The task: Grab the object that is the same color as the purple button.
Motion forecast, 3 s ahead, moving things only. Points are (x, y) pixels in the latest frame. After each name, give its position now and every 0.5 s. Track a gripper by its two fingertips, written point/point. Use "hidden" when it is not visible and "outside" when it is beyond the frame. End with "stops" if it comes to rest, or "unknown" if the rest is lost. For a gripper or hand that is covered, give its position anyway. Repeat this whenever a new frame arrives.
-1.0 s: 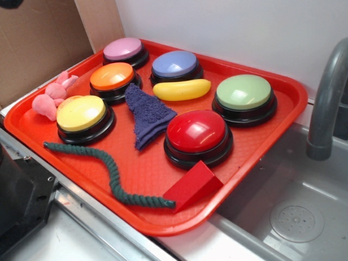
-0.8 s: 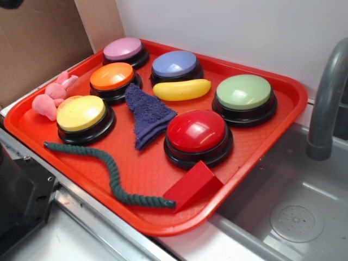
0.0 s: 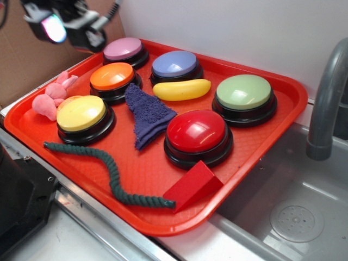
dark purple cloth: (148, 115) (148, 115) (148, 115) (148, 116) (145, 114) (131, 119) (104, 90)
robot's right gripper: (58, 41)/(90, 47) (104, 74)/(139, 73) (128, 105)/(165, 104) (135, 116)/(171, 114) (143, 117)/(168, 117) (140, 119)/(160, 120) (121, 88)/(140, 92)

